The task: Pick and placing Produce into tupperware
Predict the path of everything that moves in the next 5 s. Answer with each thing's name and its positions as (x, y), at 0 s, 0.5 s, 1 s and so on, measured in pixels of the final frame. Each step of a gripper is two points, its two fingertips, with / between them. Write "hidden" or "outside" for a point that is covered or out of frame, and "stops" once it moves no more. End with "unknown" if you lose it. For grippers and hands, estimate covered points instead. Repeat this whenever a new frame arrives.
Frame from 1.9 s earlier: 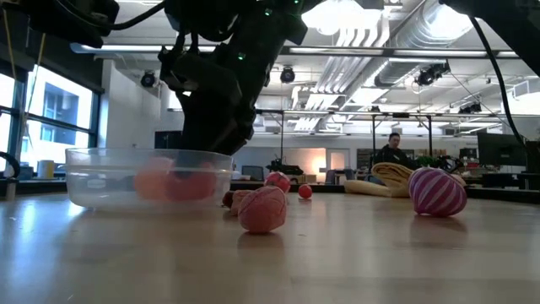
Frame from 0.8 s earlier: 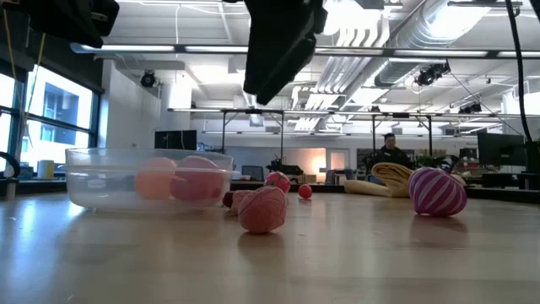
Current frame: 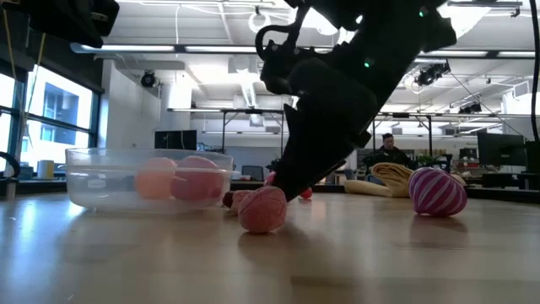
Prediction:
clear plastic container: (149, 180) (149, 180) (149, 180) (149, 180) (149, 180) (149, 180) (149, 180) (149, 180) (152, 179) (158, 178) (162, 180)
small pale pink toy produce: (245, 203) (245, 203) (245, 203) (245, 203) (245, 203) (243, 202) (234, 135) (212, 122) (197, 156) (201, 179) hidden
robot's right gripper: (268, 202)/(279, 200) (251, 198)/(261, 198) (239, 212)/(249, 208) (238, 208)/(246, 206) (239, 208)/(244, 206) (237, 205)/(241, 204) (235, 134)/(239, 137) (199, 105)/(204, 108) (191, 158)/(196, 159) (193, 175)/(198, 175) (190, 174)/(199, 174)

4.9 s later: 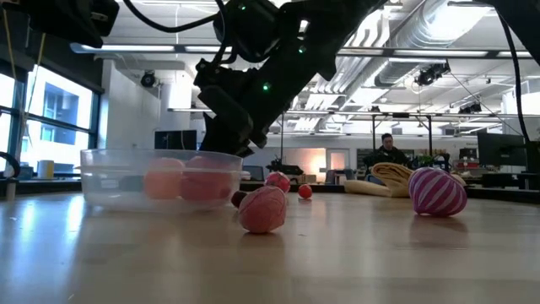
veined pink toy vegetable: (262, 209) (262, 209) (262, 209) (262, 209) (262, 209) (262, 209) (262, 209) (262, 209) (262, 209) (244, 163) (226, 117)
robot's right gripper: (191, 174)/(199, 174) (190, 138)/(199, 140) (253, 62)/(258, 73) (274, 133)/(278, 136) (291, 170)/(292, 170) (281, 199)/(284, 194) (258, 213)/(265, 206) (253, 224)/(260, 216) (248, 222)/(255, 215) (248, 221)/(254, 215) (238, 181)/(244, 180)

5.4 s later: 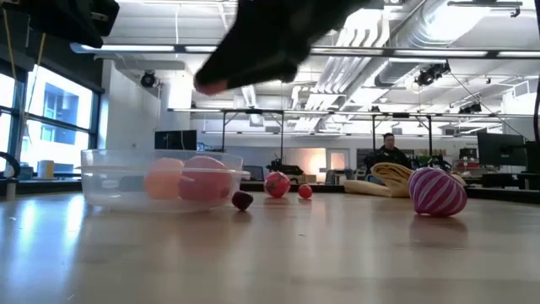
clear plastic container: (162, 180) (162, 180) (165, 180) (172, 181) stops
veined pink toy vegetable: (211, 80) (203, 129) (198, 158) hidden hidden hidden hidden hidden hidden hidden hidden
robot's right gripper: (200, 81)/(209, 88) (196, 123)/(204, 128) (194, 163)/(202, 165) (191, 174)/(199, 175) (189, 173)/(199, 174) (191, 122)/(201, 125) (251, 131)/(264, 128) (267, 168)/(278, 170) (258, 191)/(269, 192) (251, 206)/(262, 205) (245, 200)/(255, 200)

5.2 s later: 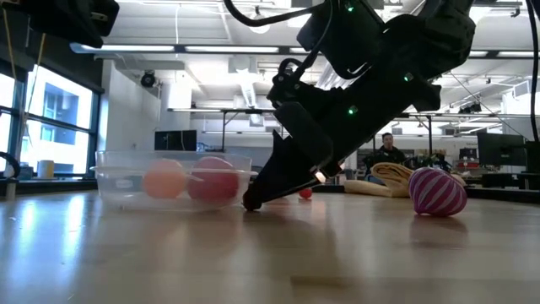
small dark berry: (252, 201) (252, 201) (251, 200) (265, 181) (262, 137) (217, 117) (214, 165) hidden hidden hidden hidden
robot's right gripper: (245, 200)/(255, 200) (246, 201)/(253, 201) (246, 199)/(250, 200) (257, 201)/(261, 201) (270, 126)/(273, 128) (215, 115)/(219, 116) (209, 163)/(214, 163) (214, 169)/(218, 168) (214, 170)/(221, 169) (213, 131)/(222, 132) (332, 88)/(341, 91)

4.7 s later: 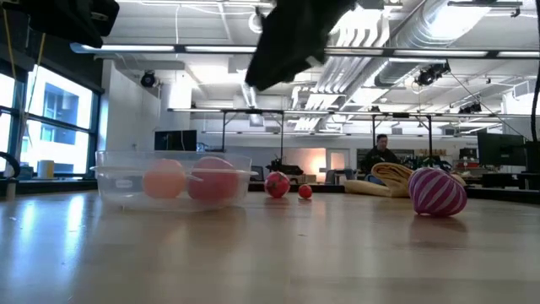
purple striped toy onion: (437, 192) (437, 192) (437, 192) (437, 192) (437, 192) (437, 192) (437, 192) (436, 191) (434, 191) (409, 158) (350, 78)
robot's right gripper: (246, 88)/(255, 91) (365, 110)/(376, 111) (409, 129)/(426, 129) (428, 142)/(455, 137) (431, 183)/(460, 178) (425, 205)/(448, 201) (426, 208)/(447, 202) (426, 206)/(444, 202) (419, 203)/(434, 200) (417, 200)/(431, 197) (352, 99)/(366, 100)

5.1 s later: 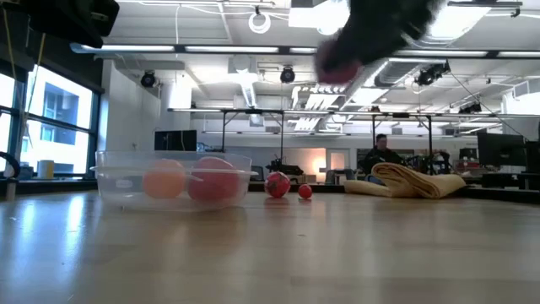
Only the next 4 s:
clear plastic container: (173, 181) (174, 174) (174, 167) (172, 158) (170, 164) (170, 178) stops
peach-coloured toy fruit: (165, 179) (166, 176) (166, 173) (169, 175) (169, 178) (170, 179) (173, 180) stops
smooth pink toy fruit: (213, 179) (213, 174) (213, 169) (212, 164) (211, 169) (213, 179) stops
purple striped toy onion: (338, 62) (293, 101) (247, 140) (220, 165) (218, 162) (215, 154) (217, 160) (217, 165) (217, 167)
robot's right gripper: (326, 73)/(341, 76) (219, 70)/(235, 82) (202, 143)/(218, 148) (203, 167)/(219, 169) (202, 167)/(218, 168) (204, 159)/(218, 160) (207, 162)/(224, 161) (202, 128)/(220, 130) (153, 88)/(170, 104)

